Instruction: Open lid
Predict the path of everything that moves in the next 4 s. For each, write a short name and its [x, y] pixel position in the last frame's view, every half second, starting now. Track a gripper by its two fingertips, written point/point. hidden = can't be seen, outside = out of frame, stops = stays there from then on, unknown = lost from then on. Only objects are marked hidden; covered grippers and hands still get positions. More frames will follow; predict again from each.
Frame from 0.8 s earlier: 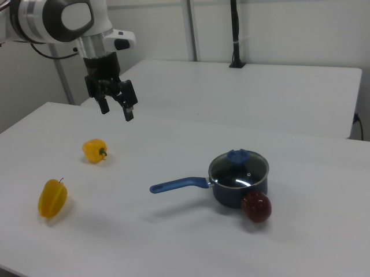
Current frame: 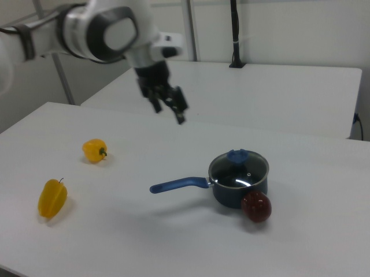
glass lid with blue knob: [239, 168] [239, 168] [239, 168] [240, 166] [241, 165] [207, 163] [171, 161] [154, 162] [154, 164]
black robot gripper: [158, 112]/[182, 123] [208, 134]/[231, 148] [222, 142]/[242, 155] [226, 147]/[244, 158] [230, 152]/[245, 160] [198, 151]/[211, 158] [163, 150]/[175, 156] [143, 148]/[158, 155] [139, 146]/[158, 154]

